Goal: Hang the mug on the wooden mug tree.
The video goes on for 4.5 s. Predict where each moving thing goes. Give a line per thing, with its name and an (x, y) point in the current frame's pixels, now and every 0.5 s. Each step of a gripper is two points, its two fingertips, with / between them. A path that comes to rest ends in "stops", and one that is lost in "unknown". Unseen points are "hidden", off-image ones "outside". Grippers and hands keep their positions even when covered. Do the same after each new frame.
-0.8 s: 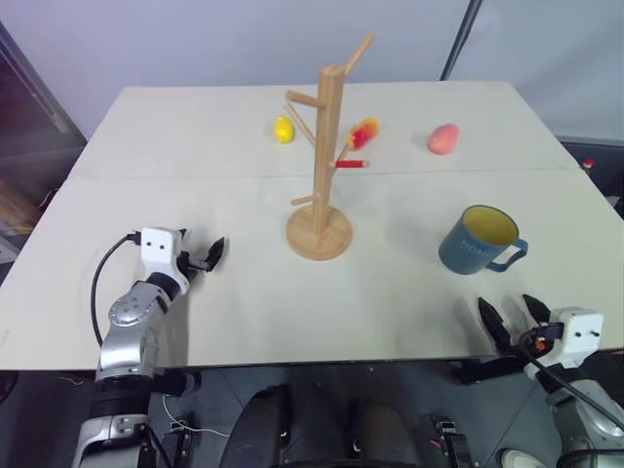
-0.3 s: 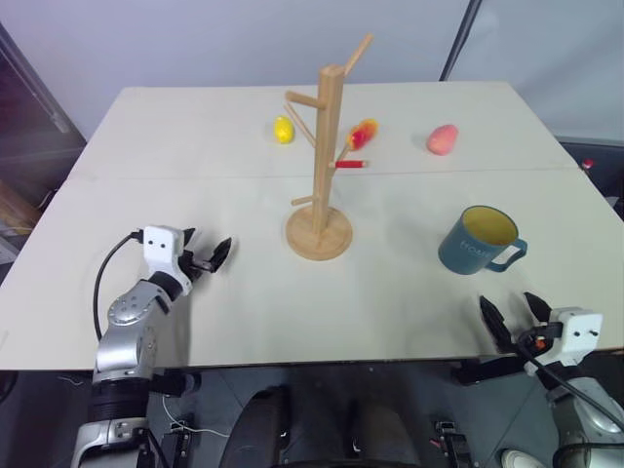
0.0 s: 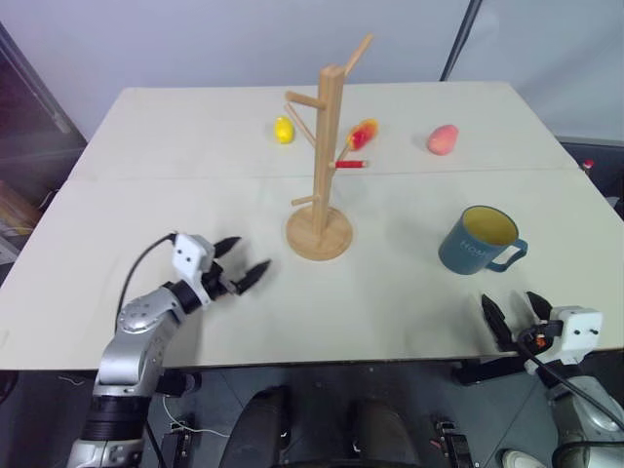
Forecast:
blue mug with yellow interior: (480, 240) (480, 240) (480, 240) (441, 242) (402, 245) (366, 239) (357, 216) (349, 194) stops
left gripper: (241, 237)/(271, 259) (307, 261)/(325, 306) (307, 266)/(325, 311) (302, 262)/(320, 306) (296, 258)/(315, 301) (289, 253)/(308, 294) (280, 229)/(302, 272) (275, 209)/(297, 252) (265, 200)/(291, 240) (255, 192)/(284, 228)
right gripper: (483, 293)/(527, 291) (493, 269)/(541, 270) (496, 263)/(545, 265) (456, 243)/(488, 242) (415, 222)/(432, 218) (376, 197)/(380, 190) (366, 175)/(371, 168) (355, 155)/(360, 148) (382, 157)/(396, 138) (409, 160)/(432, 129)

